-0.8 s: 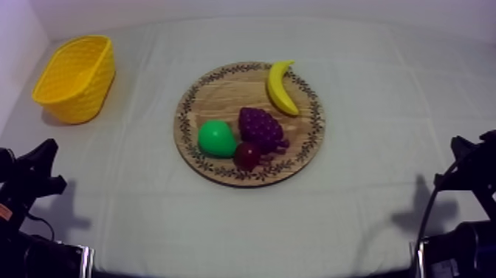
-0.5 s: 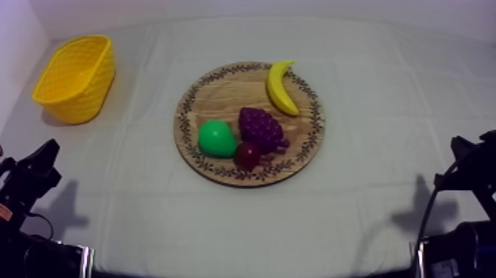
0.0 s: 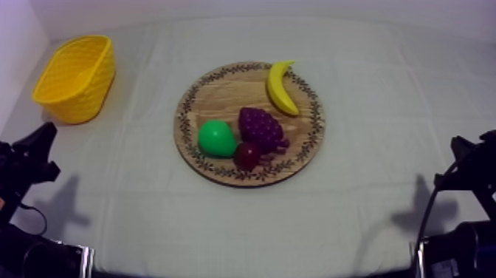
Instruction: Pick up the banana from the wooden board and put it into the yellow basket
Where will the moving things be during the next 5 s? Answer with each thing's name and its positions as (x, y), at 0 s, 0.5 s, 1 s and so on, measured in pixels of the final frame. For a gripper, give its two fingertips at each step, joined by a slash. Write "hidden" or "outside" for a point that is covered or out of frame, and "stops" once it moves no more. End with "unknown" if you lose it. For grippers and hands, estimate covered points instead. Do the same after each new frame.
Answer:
yellow banana: (280, 89) (280, 89) (280, 89) (280, 89) (280, 89) (280, 89) (280, 89) (280, 89) (280, 89) (279, 86) (268, 61)
robot's left gripper: (56, 127)/(56, 127) (46, 41)/(46, 41) outside outside (245, 37)/(253, 36) (229, 60)/(267, 57) (239, 58)/(278, 54) (257, 61)/(293, 57) (260, 80)/(290, 77) (265, 90)/(285, 87) (258, 61)/(276, 58)

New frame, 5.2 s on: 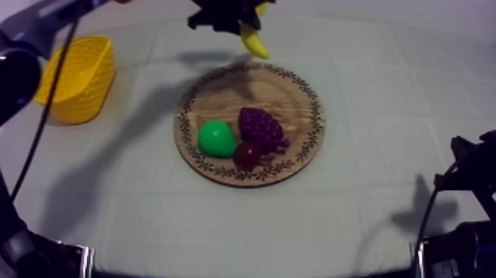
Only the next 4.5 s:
yellow banana: (252, 33) (150, 3) (61, 43) (53, 67) (74, 76) (78, 85) stops
robot's left gripper: (236, 33)/(255, 28) (134, 7)/outside (51, 57)/(65, 46) (46, 76)/(60, 67) (57, 76)/(77, 66) (70, 61)/(76, 59) (70, 74)/(73, 75) (63, 128)/(63, 128) (61, 151)/(61, 151) (61, 148)/(61, 148)

